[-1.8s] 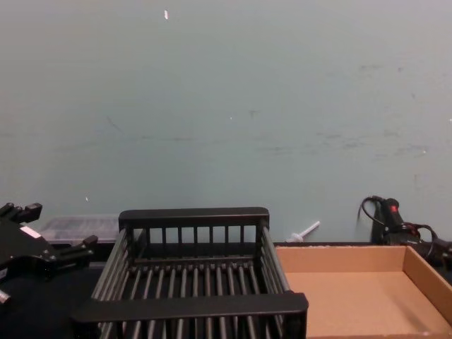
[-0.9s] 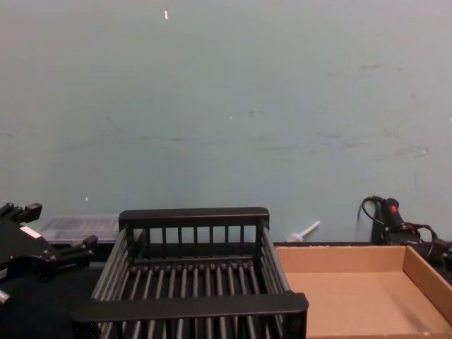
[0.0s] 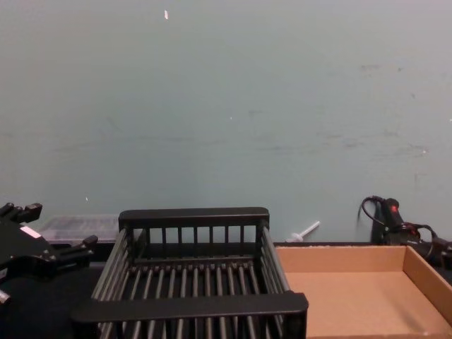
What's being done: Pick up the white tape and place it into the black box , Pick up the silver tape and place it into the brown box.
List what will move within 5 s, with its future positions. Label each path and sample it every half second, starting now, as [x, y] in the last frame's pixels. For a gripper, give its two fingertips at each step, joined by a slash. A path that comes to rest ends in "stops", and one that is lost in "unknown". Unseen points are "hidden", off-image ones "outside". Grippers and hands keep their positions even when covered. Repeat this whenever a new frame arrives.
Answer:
robot's right gripper: [437, 237]/outside [434, 237]/outside [434, 263]/outside [430, 315]/outside outside outside outside outside outside outside outside

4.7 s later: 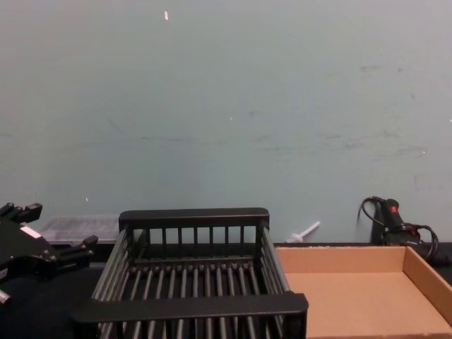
white tape roll: hidden hidden hidden hidden [420, 338] [422, 286] [391, 233] [331, 207] [267, 198] [220, 206] [210, 233]
robot's right gripper: outside outside outside outside outside outside [426, 206]/[432, 203] [361, 171]/[367, 168] [294, 161]/[299, 158] [237, 173]/[242, 170] [230, 196]/[235, 193]

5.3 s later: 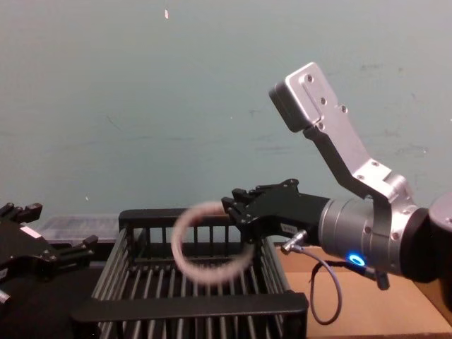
white tape roll: [213, 243] [220, 288] stops
robot's right gripper: [229, 196]/[236, 192] [217, 202]/[243, 185] [208, 208]/[252, 179] [213, 206]/[257, 177] [254, 194]/[300, 167] [308, 219]/[356, 191] [347, 280]/[395, 248] outside/[386, 303] outside outside outside

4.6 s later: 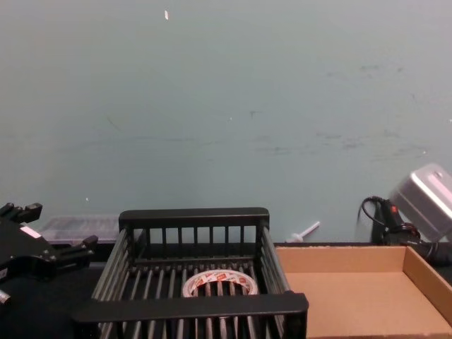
silver tape roll: hidden hidden hidden hidden hidden hidden hidden [386, 319] [410, 259] [385, 228] [355, 246]
robot's right gripper: outside outside outside outside outside outside outside [388, 308]/[396, 302] [425, 236]/[433, 232] [396, 204]/[404, 201] [361, 227]/[369, 225]

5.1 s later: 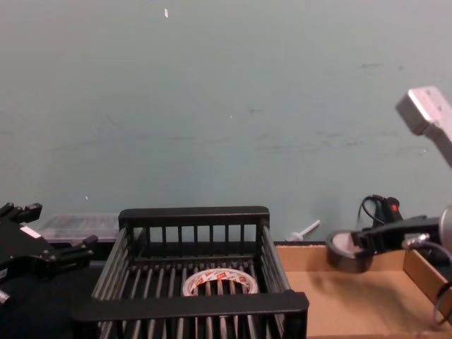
silver tape roll: [350, 251] [346, 271] [343, 286] stops
robot's right gripper: [358, 232]/[366, 230] [350, 253]/[357, 251] [346, 253]/[359, 250] [335, 256]/[368, 246] [331, 255]/[373, 243] [335, 215]/[381, 201] [354, 213]/[405, 196] [353, 244]/[406, 226] stops

